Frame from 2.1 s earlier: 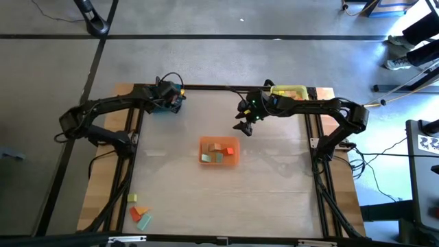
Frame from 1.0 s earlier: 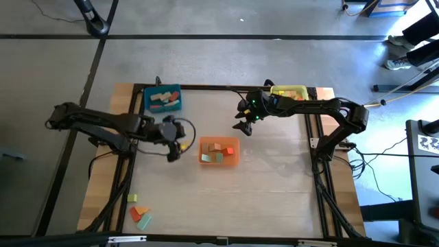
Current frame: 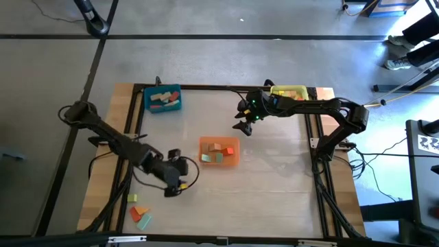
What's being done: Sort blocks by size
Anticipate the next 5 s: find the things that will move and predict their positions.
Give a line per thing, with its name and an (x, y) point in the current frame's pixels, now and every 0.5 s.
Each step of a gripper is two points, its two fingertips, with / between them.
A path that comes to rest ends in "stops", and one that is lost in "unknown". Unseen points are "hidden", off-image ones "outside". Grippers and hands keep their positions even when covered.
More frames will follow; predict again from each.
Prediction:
robot's left gripper: (187, 171)/(187, 181) (160, 195)/(163, 204) (147, 206)/(150, 214) (144, 205)/(147, 212) (144, 206)/(144, 207) (148, 205)/(149, 206) (166, 192)/(166, 192) (194, 165)/(195, 166) (212, 139)/(212, 140) (224, 136)/(224, 137) (219, 133)/(220, 134)

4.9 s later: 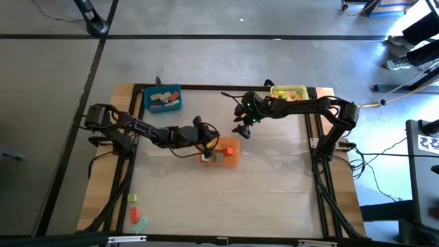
robot's left gripper: (219, 134)/(219, 135) (218, 130)/(220, 134) (221, 129)/(224, 139) (211, 132)/(213, 142) (198, 148)/(198, 157) (184, 155)/(184, 165) (164, 172)/(166, 182) (147, 188)/(150, 197) (135, 196)/(137, 205) (130, 193)/(131, 203) (133, 193)/(133, 202)

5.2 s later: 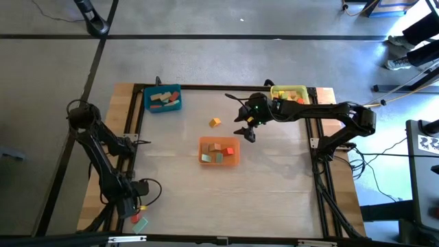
small yellow-green block: hidden (162, 184) (181, 159) (203, 132) (213, 123) (214, 123) (215, 123) (236, 114) (261, 101) (276, 94) hidden
robot's left gripper: (133, 195)/(133, 200) (155, 191)/(156, 196) (185, 156)/(187, 161) (205, 131)/(206, 136) (217, 123)/(217, 126) (218, 121)/(218, 125) (217, 120)/(218, 124) (210, 105)/(213, 111) (204, 104)/(208, 110) (206, 107)/(211, 114) (212, 109)/(217, 118)
robot's right gripper: (234, 133)/(235, 122) (239, 127)/(239, 115) (235, 121)/(236, 107) (231, 124)/(230, 110) (220, 132)/(218, 118) (212, 132)/(211, 119) (212, 127)/(212, 120) (230, 109)/(231, 102) (271, 85)/(275, 81) (285, 92)/(290, 90) (284, 96)/(293, 91)

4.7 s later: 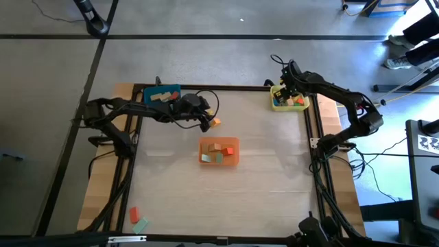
orange wedge block: (215, 122) (215, 122) (215, 122) (216, 123) (215, 119) (219, 132) (221, 146) (217, 150) stops
robot's left gripper: (210, 108)/(214, 116) (212, 113)/(217, 121) (213, 117)/(217, 125) (215, 119)/(217, 125) (216, 116)/(217, 120) (221, 130)/(222, 136) (221, 143)/(222, 150) (214, 143)/(214, 154) (186, 166)/(186, 177) (159, 197)/(163, 206) (147, 214)/(154, 222)

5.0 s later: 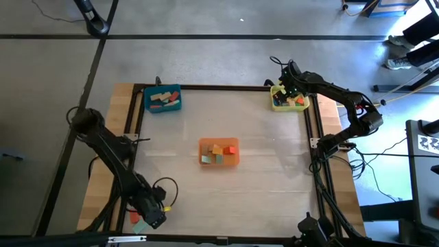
robot's left gripper: (147, 214)/(154, 222) (140, 220)/(147, 229) (140, 219)/(145, 226) (150, 217)/(152, 222) (168, 179)/(170, 183) (176, 124)/(179, 128) (168, 93)/(173, 96) (164, 93)/(168, 95) (165, 96)/(170, 98) (166, 92)/(174, 96) (187, 115)/(191, 124)
robot's right gripper: (281, 97)/(291, 92) (280, 97)/(291, 91) (280, 96)/(290, 91) (280, 97)/(290, 91) (280, 96)/(290, 90) (278, 95)/(288, 89) (274, 94)/(284, 89) stops

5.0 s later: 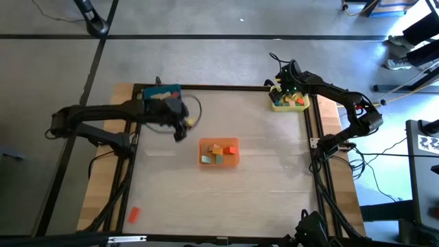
long red block: (134, 215) (134, 215) (134, 215) (134, 215) (134, 215) (134, 215) (133, 216) (133, 217) (140, 216) (164, 200) hidden
robot's left gripper: (187, 115)/(191, 124) (176, 151)/(179, 160) (157, 179)/(163, 186) (142, 198)/(151, 204) (133, 208)/(142, 213) (130, 212)/(140, 217) (132, 211)/(141, 216) (135, 213)/(138, 215) (141, 212)/(143, 214) (168, 197)/(169, 199) (190, 162)/(190, 163)

